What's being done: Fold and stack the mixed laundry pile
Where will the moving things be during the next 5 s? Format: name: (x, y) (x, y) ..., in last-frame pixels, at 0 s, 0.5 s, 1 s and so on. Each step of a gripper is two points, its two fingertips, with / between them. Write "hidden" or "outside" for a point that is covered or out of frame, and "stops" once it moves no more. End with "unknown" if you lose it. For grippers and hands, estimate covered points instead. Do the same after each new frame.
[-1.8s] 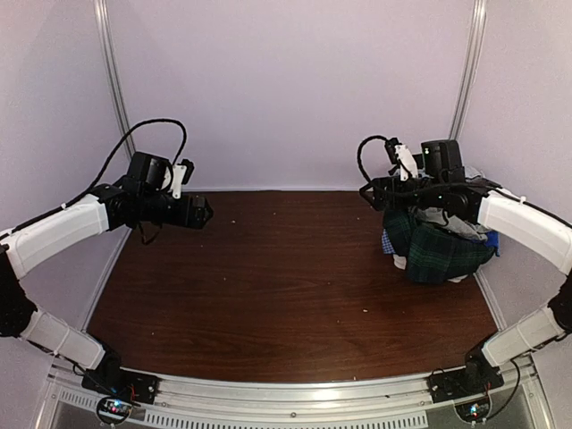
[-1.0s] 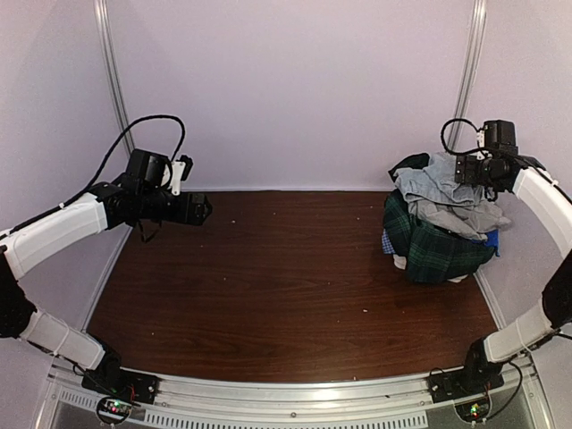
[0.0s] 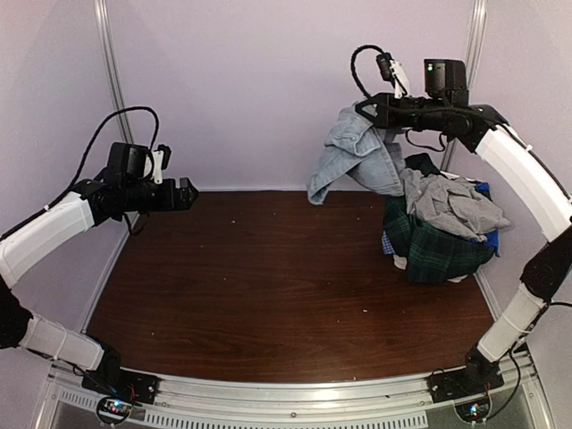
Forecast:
light blue denim skirt: (359, 156) (300, 241) (275, 276) (275, 276) (274, 267) (266, 249) (215, 208) (243, 265) (264, 301) (259, 306) (250, 313)
robot's left gripper: (167, 197)/(197, 194) (154, 200)/(182, 193) (212, 249)/(235, 260) (286, 244)/(301, 266) (302, 263)/(306, 270) (272, 203)/(273, 203) (237, 142)/(237, 143) (249, 244)/(261, 264) (242, 219)/(263, 228) (220, 260)/(225, 263) (169, 275)/(185, 278)
robot's right gripper: (356, 108)/(357, 108) (306, 176)/(319, 173) (329, 259)/(346, 254) (349, 240)/(364, 240) (359, 233)/(373, 234) (357, 229)/(371, 231) (351, 221)/(363, 223) (355, 241)/(368, 242) (333, 279)/(351, 277) (326, 315)/(335, 312) (350, 302)/(350, 302)

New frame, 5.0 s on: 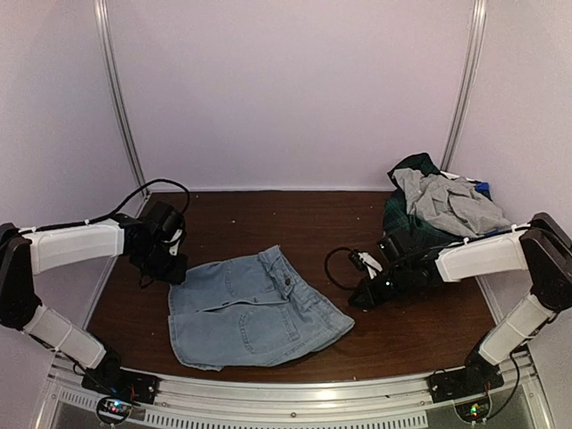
light blue denim skirt: (250, 313) (248, 312) (248, 313) (251, 317) (253, 320) (253, 319) (258, 286) (264, 211) (260, 213) (258, 263) (255, 288)
robot's left gripper: (172, 276)/(184, 278) (214, 236)/(235, 241) (217, 273)/(228, 277) (183, 295)/(202, 298) (232, 240)/(250, 243) (258, 253)/(269, 256) (251, 221)/(252, 221) (209, 137)/(211, 137) (176, 124)/(178, 125) (187, 183)/(209, 185) (196, 253)/(217, 257)
robot's right gripper: (349, 303)/(349, 303) (347, 306)/(362, 303) (344, 330)/(346, 330) (352, 281)/(355, 280) (360, 292)/(379, 288) (349, 294)/(366, 294) (346, 255)/(346, 255) (357, 163)/(358, 163) (357, 137)/(358, 137) (340, 200)/(363, 196) (310, 220)/(324, 216)

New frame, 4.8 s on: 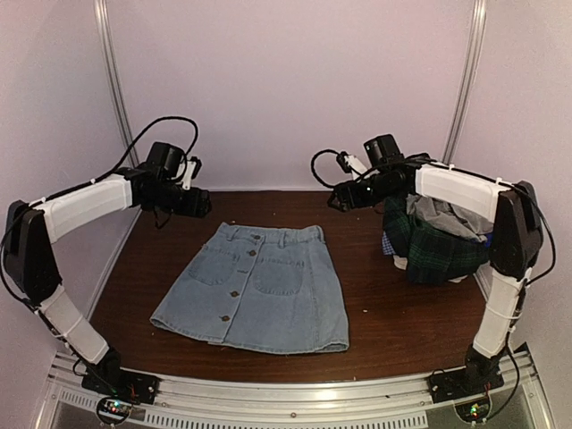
light blue denim skirt: (256, 290) (253, 286) (249, 283) (247, 283) (246, 287) (249, 278) (252, 269) stops
robot's left gripper: (189, 207)/(211, 209) (195, 281)/(215, 282) (204, 250)/(221, 250) (226, 207)/(244, 209) (201, 261)/(220, 264) (226, 230)/(242, 232) (182, 235)/(203, 233) (164, 303)/(183, 293) (167, 316)/(184, 303) (167, 327)/(183, 313) (169, 324)/(178, 315)
robot's right gripper: (328, 205)/(346, 201) (297, 241)/(309, 238) (317, 262)/(328, 257) (300, 291)/(312, 286) (307, 280)/(318, 275) (315, 297)/(322, 294) (329, 293)/(340, 282) (324, 313)/(331, 294) (322, 328)/(324, 308) (317, 325)/(318, 312) (318, 326)/(319, 313)

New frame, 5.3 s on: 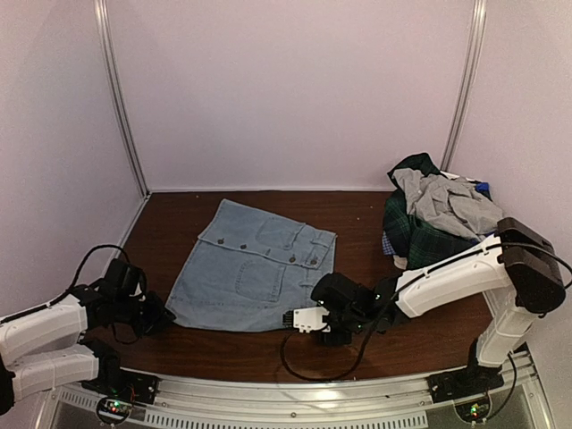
light blue denim skirt: (252, 272) (251, 272) (251, 273) (251, 273) (251, 272) (252, 267) (254, 260) (265, 253) (252, 275) stops
robot's left gripper: (170, 321)/(174, 316) (170, 320)/(172, 319) (169, 319)/(171, 318) (168, 317)/(169, 316) (168, 313)/(168, 312) (158, 288)/(159, 288) (191, 230)/(191, 230) (229, 220)/(229, 219) (206, 251)/(207, 251) (199, 229)/(199, 228) (200, 234)/(211, 230)
robot's right gripper: (316, 336)/(316, 316) (317, 336)/(317, 311) (306, 342)/(305, 326) (309, 337)/(309, 324) (311, 327)/(311, 326) (312, 331)/(312, 330) (316, 272)/(316, 272) (327, 262)/(328, 262) (318, 283)/(318, 283) (320, 284)/(320, 284) (322, 287)/(332, 275)

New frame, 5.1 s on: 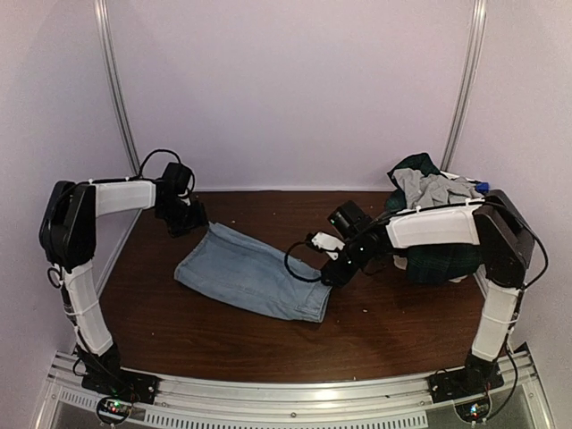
light blue denim skirt: (254, 274) (254, 274) (255, 274) (248, 285) (245, 290) (254, 287) (254, 281) stops
robot's left gripper: (190, 232)/(208, 224) (203, 236)/(218, 232) (229, 232)/(242, 230) (229, 211)/(247, 210) (193, 244)/(214, 241) (191, 273)/(209, 270) (206, 226)/(225, 223) (209, 274)/(225, 276) (222, 313)/(233, 316) (231, 317)/(242, 320) (225, 308)/(240, 314)
robot's right gripper: (324, 282)/(335, 269) (311, 264)/(317, 258) (313, 278)/(319, 272) (296, 312)/(304, 303) (272, 288)/(281, 278) (268, 330)/(274, 322) (251, 292)/(259, 286) (285, 290)/(294, 289) (278, 304)/(288, 305) (280, 311)/(286, 312) (286, 305)/(286, 305)

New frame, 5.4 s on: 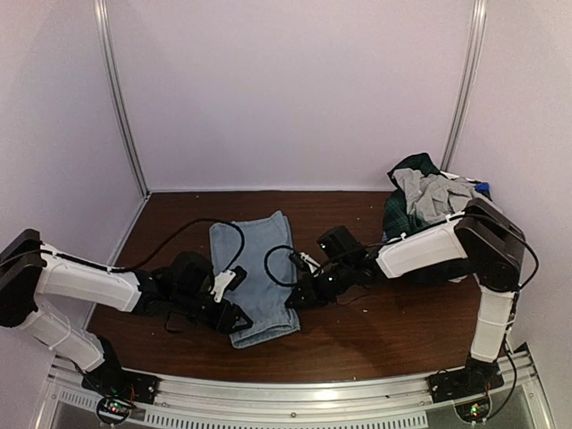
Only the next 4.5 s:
light blue denim skirt: (256, 278) (259, 277) (260, 276) (261, 276) (263, 283) (263, 283) (263, 283) (263, 283) (263, 285) (267, 295)
robot's left gripper: (240, 318)/(251, 324) (254, 317)/(263, 323) (253, 317)/(264, 323) (247, 315)/(259, 321) (233, 302)/(248, 313) (232, 292)/(249, 313) (248, 321)/(256, 348) (267, 327)/(270, 353) (263, 328)/(264, 332) (262, 346)/(262, 349)
robot's right gripper: (287, 305)/(291, 305) (284, 296)/(292, 296) (263, 282)/(272, 282) (281, 305)/(286, 305) (278, 315)/(282, 315) (271, 271)/(277, 271) (273, 296)/(277, 295) (273, 298)/(277, 297) (272, 298)/(277, 297) (276, 253)/(284, 253)

